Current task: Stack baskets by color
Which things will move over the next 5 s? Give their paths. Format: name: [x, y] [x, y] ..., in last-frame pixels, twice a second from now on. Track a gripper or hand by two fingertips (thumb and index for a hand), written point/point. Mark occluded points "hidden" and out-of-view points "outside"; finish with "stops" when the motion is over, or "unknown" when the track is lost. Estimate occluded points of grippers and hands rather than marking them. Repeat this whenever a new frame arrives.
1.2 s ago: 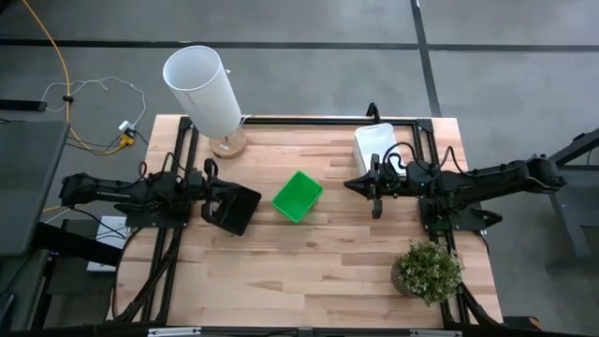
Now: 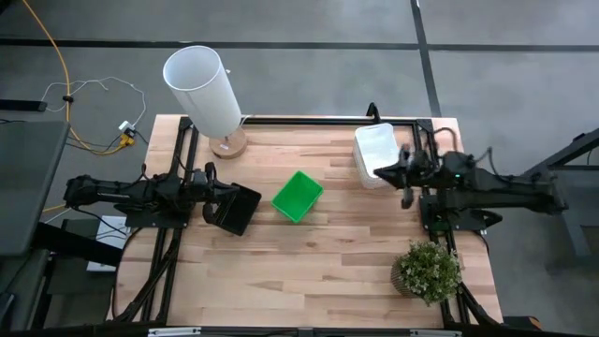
human hand: outside outside outside outside outside outside outside [1, 322]/[10, 318] [3, 303]/[17, 305] stops
robot's right gripper: [372, 172]/[372, 172] [382, 176]/[382, 176] [376, 188]/[376, 188] [375, 195]/[375, 195] stops

